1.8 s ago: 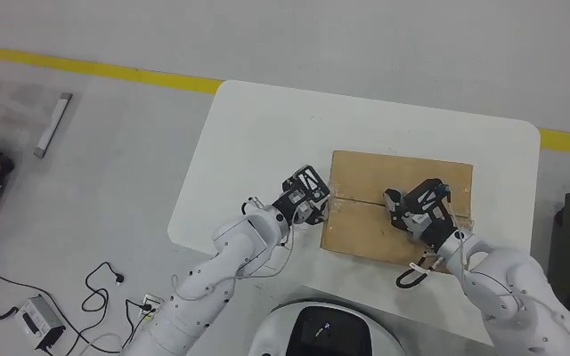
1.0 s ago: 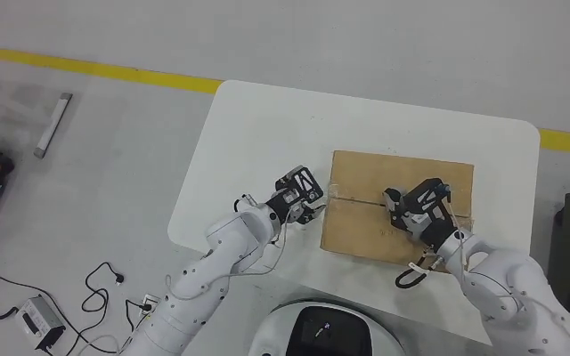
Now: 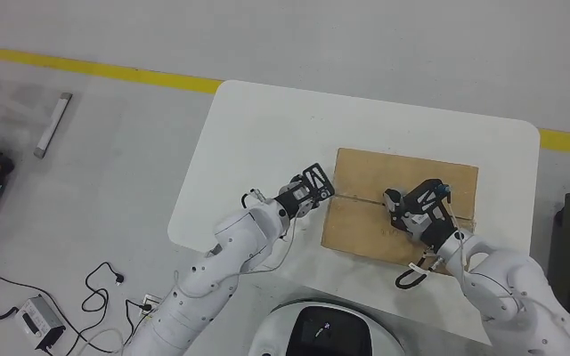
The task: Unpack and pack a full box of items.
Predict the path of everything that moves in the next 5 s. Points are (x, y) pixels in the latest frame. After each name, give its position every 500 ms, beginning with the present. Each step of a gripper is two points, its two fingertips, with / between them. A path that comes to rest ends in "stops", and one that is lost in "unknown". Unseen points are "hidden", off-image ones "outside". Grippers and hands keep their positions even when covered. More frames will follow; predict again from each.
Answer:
robot's left gripper: (324, 178)/(324, 179) (322, 168)/(322, 168) (316, 162)/(325, 175) (330, 143)/(351, 173) (272, 156)/(312, 201) (285, 163)/(318, 207) (303, 154)/(334, 200) (299, 141)/(336, 187) (310, 137)/(348, 186) (309, 131)/(350, 182) (314, 126)/(358, 178)

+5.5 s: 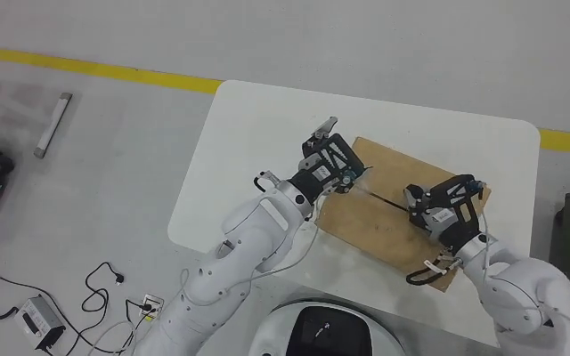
clear tape strip: (398, 206) (397, 206) (397, 206) (397, 206) (395, 207) (388, 209) (382, 211) (379, 209) (376, 206) (375, 201) (378, 196)
robot's left gripper: (328, 116)/(372, 172) (309, 135)/(354, 183) (306, 140)/(346, 185) (319, 138)/(357, 186) (344, 140)/(380, 194) (379, 153)/(413, 216) (334, 130)/(381, 188) (291, 129)/(345, 179) stops
robot's right gripper: (401, 191)/(401, 190) (433, 185)/(433, 185) (427, 186)/(428, 186) (422, 185)/(422, 185) (438, 177)/(438, 177) (472, 180)/(472, 180) (438, 193)/(449, 187) (394, 259)/(414, 219) (382, 248)/(396, 223) (390, 221)/(391, 221) (406, 208)/(407, 208)

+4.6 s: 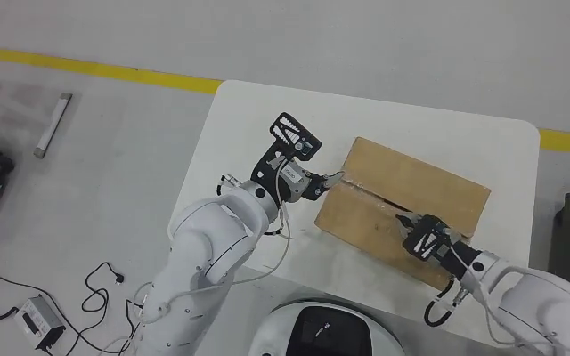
clear tape strip: (376, 199) (379, 195) (375, 184) (374, 179) (372, 174) (371, 171) (370, 169) (370, 166) (369, 161) (367, 156) (364, 151)
robot's left gripper: (291, 129)/(345, 179) (291, 129)/(345, 179) (299, 149)/(350, 198) (296, 165)/(341, 207) (302, 160)/(349, 202) (308, 169)/(352, 210) (312, 173)/(354, 214) stops
robot's right gripper: (393, 218)/(393, 217) (407, 207)/(407, 207) (402, 186)/(402, 186) (401, 169)/(402, 168) (398, 165)/(398, 165) (395, 161)/(396, 160) (396, 160)/(397, 160) (396, 158)/(397, 157) (393, 151)/(394, 150) (386, 143)/(387, 143) (374, 131)/(375, 131)

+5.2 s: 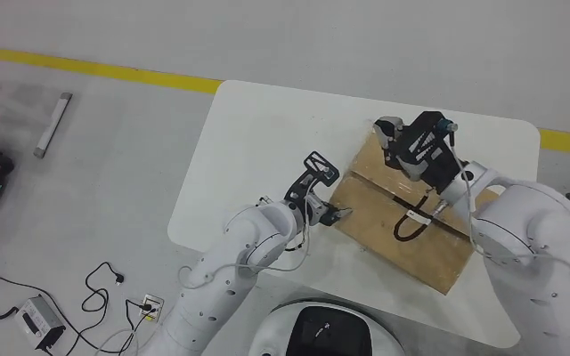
brown cardboard box: (415, 208) (425, 206) stops
clear tape strip: (363, 150) (372, 148) (384, 161) (394, 176) (398, 184) (399, 188) stops
robot's left gripper: (311, 176)/(353, 215) (310, 175)/(352, 214) (306, 166)/(351, 204) (308, 162)/(354, 202) (312, 163)/(358, 206) stops
robot's right gripper: (372, 126)/(372, 125) (366, 129)/(367, 128) (395, 156)/(395, 156) (416, 188)/(416, 188) (424, 207)/(424, 206) (428, 214)/(428, 214) (423, 216)/(425, 214) (421, 235)/(461, 197) (443, 236)/(494, 194) (423, 254)/(449, 219) (429, 218)/(430, 216)

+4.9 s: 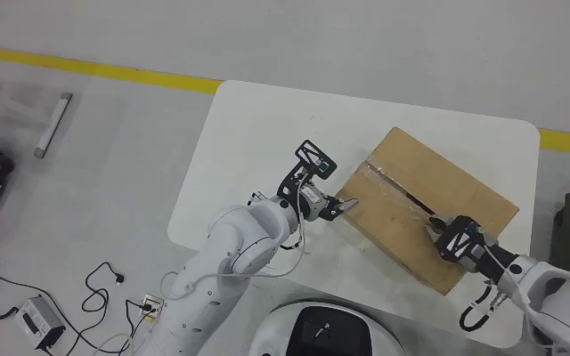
clear tape strip: (399, 192) (404, 190) (406, 191) (408, 193) (408, 193) (408, 193) (408, 193) (408, 194) (408, 194) (410, 195) (414, 199)
robot's left gripper: (313, 163)/(359, 206) (313, 163)/(359, 206) (313, 163)/(359, 206) (313, 163)/(359, 206) (310, 158)/(359, 200) (282, 138)/(338, 175) (271, 138)/(328, 172) stops
robot's right gripper: (422, 227)/(430, 218) (443, 202)/(443, 202) (442, 215)/(444, 212) (436, 245)/(482, 196) (461, 219)/(512, 187) (411, 181)/(412, 181) (361, 159)/(362, 159) (371, 172)/(371, 172) (390, 186)/(391, 186) (413, 197)/(413, 197) (453, 217)/(454, 217)

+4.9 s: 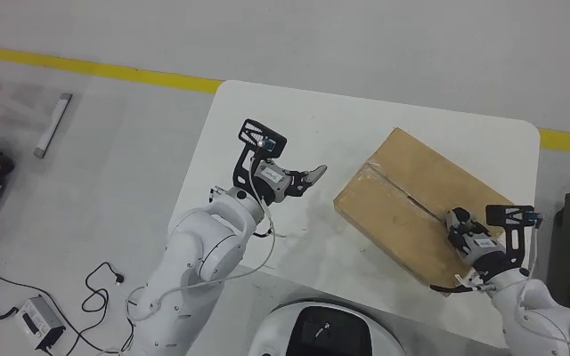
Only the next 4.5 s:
brown cardboard box: (427, 209) (429, 210) (429, 210) (429, 210) (429, 210) (429, 210) (425, 208) (402, 198) (373, 185) (363, 183)
clear tape strip: (412, 198) (419, 203) (419, 203) (419, 203) (422, 205) (423, 206) (419, 204) (398, 193) (370, 180) (359, 179)
robot's right gripper: (446, 212)/(447, 212) (461, 199)/(461, 199) (373, 179)/(374, 179) (388, 188)/(389, 188) (439, 203)/(440, 203) (529, 237)/(530, 238) (511, 237)/(511, 237) (470, 196)/(470, 196) (427, 170)/(428, 170) (473, 155)/(474, 155)

